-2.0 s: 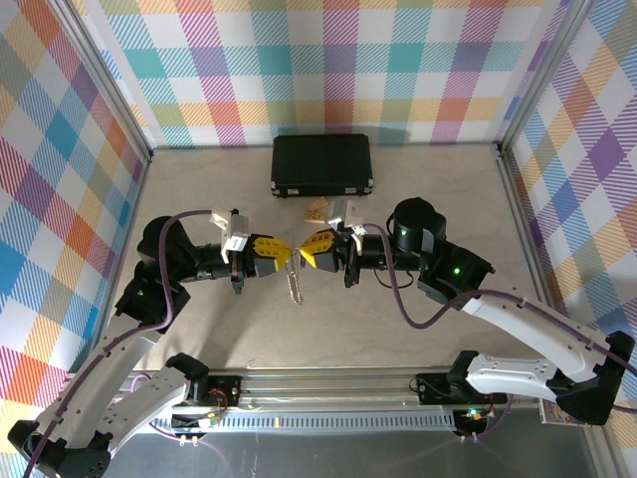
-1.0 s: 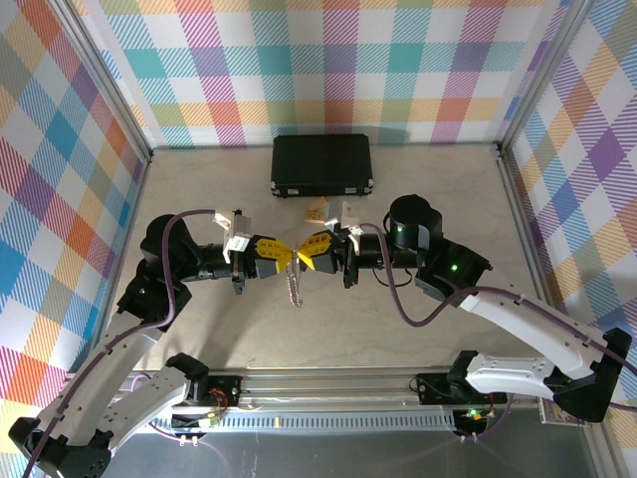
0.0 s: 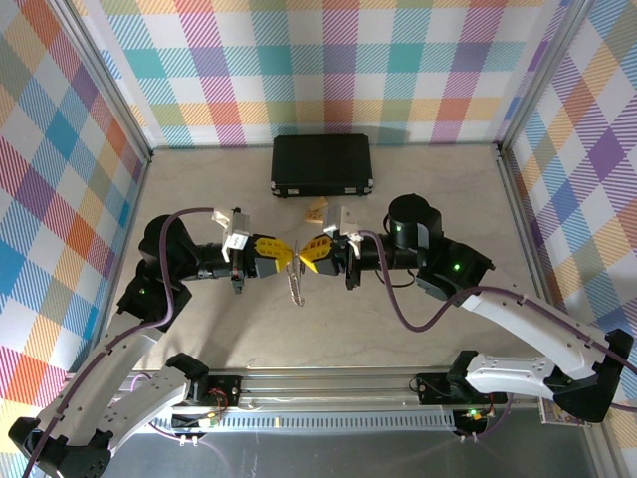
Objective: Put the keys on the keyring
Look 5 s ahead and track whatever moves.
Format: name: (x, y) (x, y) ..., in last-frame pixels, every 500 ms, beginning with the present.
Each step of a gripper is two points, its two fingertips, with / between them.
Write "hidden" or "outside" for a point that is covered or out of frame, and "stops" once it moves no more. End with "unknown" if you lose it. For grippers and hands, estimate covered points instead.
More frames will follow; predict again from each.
robot's left gripper: (292, 253)/(292, 253) (288, 245)/(288, 245) (287, 241)/(287, 241) (292, 239)/(292, 240) (294, 247)/(294, 247) (294, 249)/(294, 249) (294, 249)/(294, 249) (294, 248)/(294, 249) (295, 250)/(295, 250) (296, 249)/(296, 252) (296, 244)/(297, 256)
robot's right gripper: (301, 257)/(302, 256) (312, 250)/(315, 238) (300, 237)/(304, 223) (300, 244)/(301, 234) (307, 246)/(310, 227) (304, 249)/(306, 234) (302, 252)/(304, 240) (300, 252)/(300, 246) (300, 251)/(300, 250) (302, 253)/(302, 252) (311, 248)/(311, 247)

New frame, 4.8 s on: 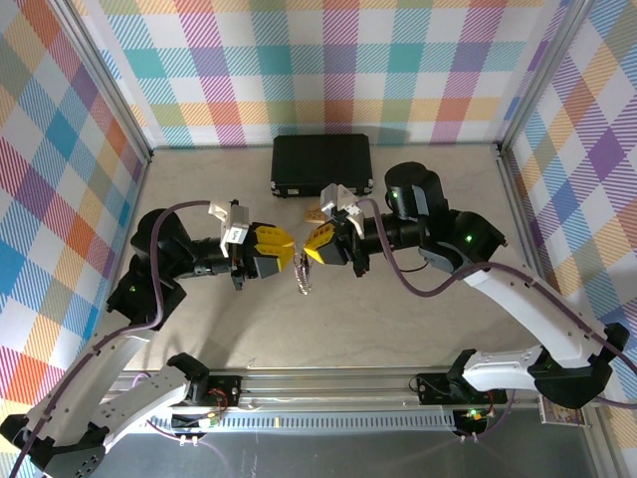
black-headed key: (304, 265) (306, 266) (309, 267) (312, 268) (313, 265) (312, 261) (311, 260) (314, 259) (319, 259) (320, 265) (320, 265)
robot's left gripper: (293, 241)/(294, 251) (304, 243)/(305, 254) (307, 245)/(308, 252) (308, 253)/(308, 253) (307, 250)/(307, 250) (305, 242)/(305, 243) (303, 242)/(303, 243) (303, 242)/(304, 249) (305, 246)/(306, 256) (312, 247)/(313, 256) (314, 251)/(314, 251)
robot's right gripper: (307, 248)/(307, 247) (315, 250)/(315, 249) (315, 252)/(315, 251) (315, 254)/(315, 253) (314, 253)/(315, 248) (312, 246)/(314, 235) (309, 246)/(310, 240) (313, 246)/(314, 246) (319, 247)/(319, 246) (319, 253)/(319, 252) (319, 253)/(319, 252)

